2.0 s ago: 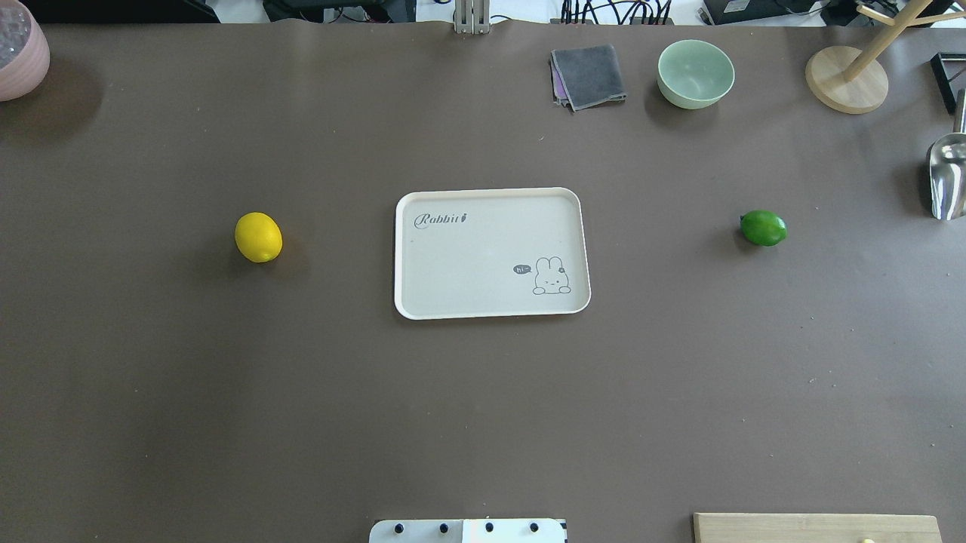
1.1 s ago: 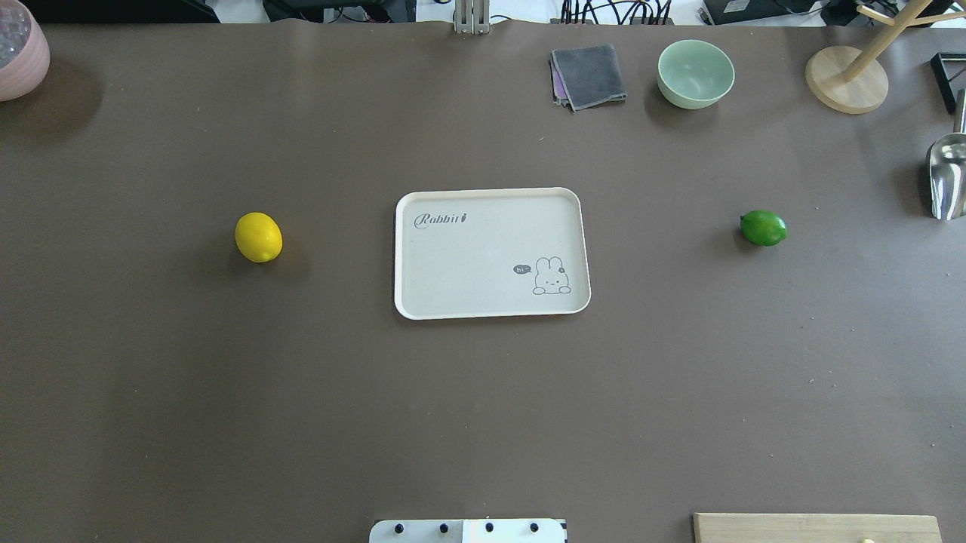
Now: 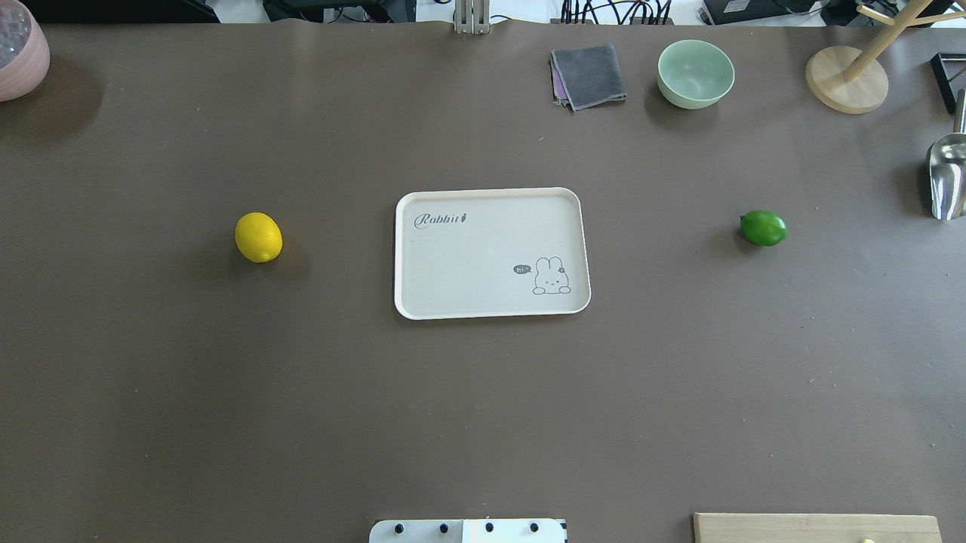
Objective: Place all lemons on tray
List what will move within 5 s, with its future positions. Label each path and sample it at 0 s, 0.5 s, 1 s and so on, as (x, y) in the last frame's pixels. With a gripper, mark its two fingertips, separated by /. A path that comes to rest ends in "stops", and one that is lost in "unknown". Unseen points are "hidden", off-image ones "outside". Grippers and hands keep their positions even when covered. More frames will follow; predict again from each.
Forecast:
green lime: (762, 228) (762, 228) (762, 228) (762, 228) (762, 228) (762, 228) (762, 228) (762, 228) (757, 225) (730, 211) (695, 204)
robot's left gripper: outside outside outside (14, 170)/(73, 170) (138, 180)/(198, 173) (184, 196)/(244, 183) (200, 210)/(259, 196) (207, 214)/(266, 199) (217, 230)/(276, 217) (223, 244)/(275, 234) (233, 245)/(282, 236)
robot's right gripper: outside outside outside outside (831, 210)/(870, 181) (773, 220)/(802, 192) (763, 224)/(788, 197) (756, 239)/(778, 215) (755, 241)/(773, 222) (737, 230)/(756, 211) (690, 208)/(711, 193)

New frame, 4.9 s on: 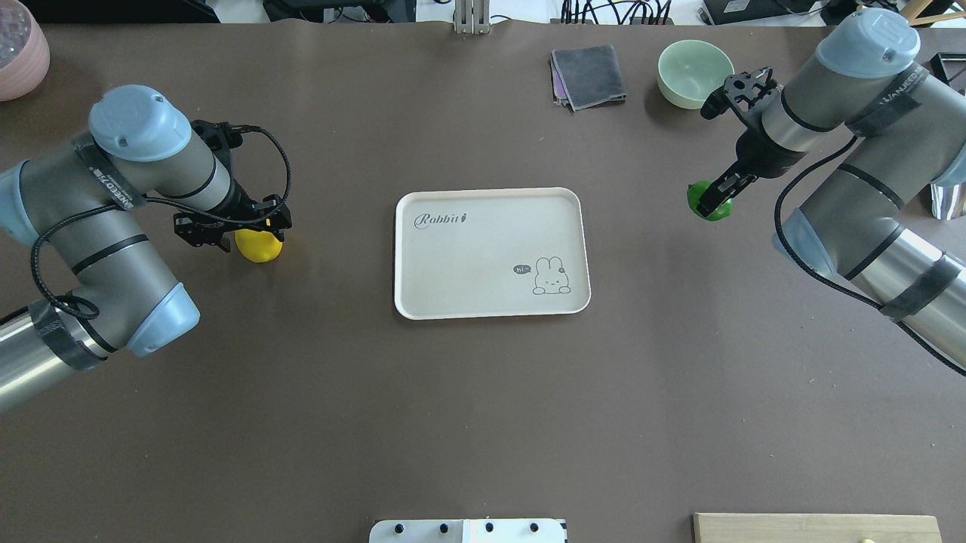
yellow lemon: (258, 237) (272, 230) (288, 222) (349, 209) (400, 216) (417, 225) (426, 236) stops
green lime: (709, 201) (648, 214) (588, 229) (554, 251) (542, 256) stops
robot's left gripper: (230, 246)/(279, 237) (242, 241)/(284, 233) (269, 226)/(310, 218) (330, 212)/(371, 201) (384, 221)/(424, 209) (402, 229)/(443, 217) (347, 215)/(399, 203) (173, 169)/(228, 172) outside/(46, 164) outside outside
robot's right gripper: (701, 212)/(721, 196) (646, 207)/(669, 193) (577, 235)/(603, 223) (543, 261)/(570, 248) (529, 251)/(572, 233) (609, 210)/(658, 194) (727, 193)/(773, 174) (853, 187)/(900, 167) outside outside outside

